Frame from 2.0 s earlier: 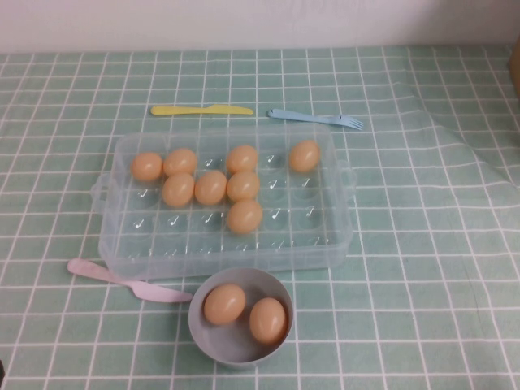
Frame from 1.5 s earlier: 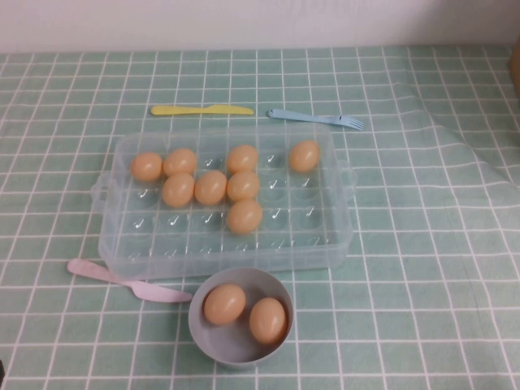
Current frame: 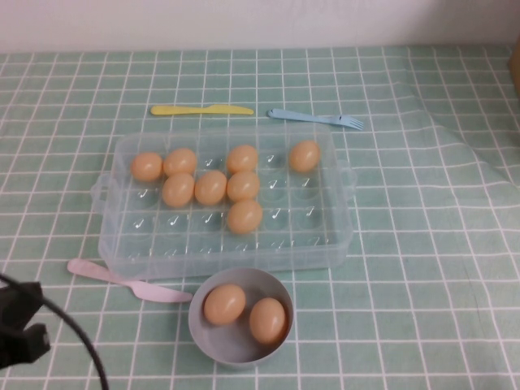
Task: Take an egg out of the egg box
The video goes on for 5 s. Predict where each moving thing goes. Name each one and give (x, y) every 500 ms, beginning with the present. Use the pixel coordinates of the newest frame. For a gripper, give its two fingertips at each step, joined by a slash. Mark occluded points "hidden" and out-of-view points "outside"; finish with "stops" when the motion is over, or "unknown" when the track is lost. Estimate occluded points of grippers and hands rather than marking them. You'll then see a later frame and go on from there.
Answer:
robot's left gripper: (33, 298)/(33, 298) (89, 214)/(89, 214) (117, 173)/(117, 173) (126, 171)/(126, 171) (136, 154)/(143, 188) (142, 154)/(148, 189) (145, 149)/(151, 183) (148, 149)/(154, 183) (146, 150)/(155, 183) (143, 155)/(155, 187) (141, 155)/(156, 185)

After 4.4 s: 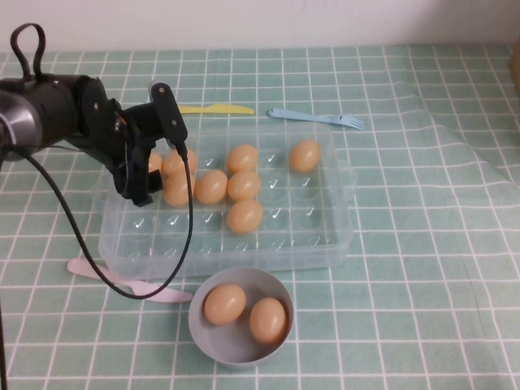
robot's left gripper: (144, 154)/(155, 186) (141, 156)/(155, 186) (141, 154)/(156, 184) (141, 157)/(157, 186) (139, 158)/(153, 185) (142, 160)/(151, 178) (141, 162)/(150, 179) (140, 154)/(150, 172) (140, 148)/(155, 173) stops

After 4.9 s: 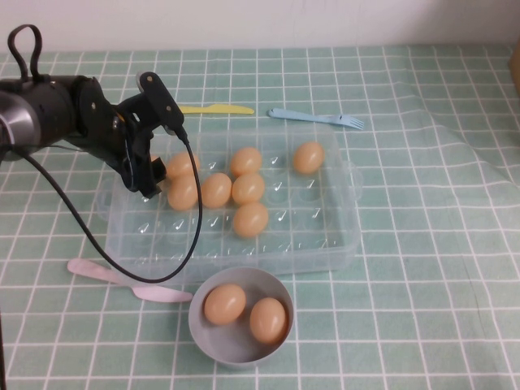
brown egg: (151, 170) (151, 170) (151, 170) (151, 170) (145, 153) (177, 182) (225, 274) (221, 321) (227, 333) (228, 335) (229, 338)
robot's left gripper: (142, 150)/(157, 176) (144, 158)/(159, 183) (145, 156)/(159, 178) (146, 158)/(158, 177) (141, 143)/(153, 163) (151, 133)/(165, 158) (221, 255)/(229, 285) (222, 289)/(231, 319) (226, 304)/(233, 332) (230, 309)/(237, 337) (229, 304)/(239, 341)

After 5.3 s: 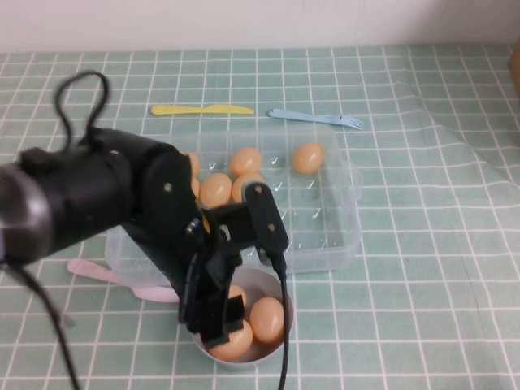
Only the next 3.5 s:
robot's left gripper: (224, 288)/(233, 327) (192, 275)/(193, 276) (139, 287)/(140, 287) (134, 276)/(134, 276) outside outside (11, 375)/(11, 375) (11, 375)/(11, 375)

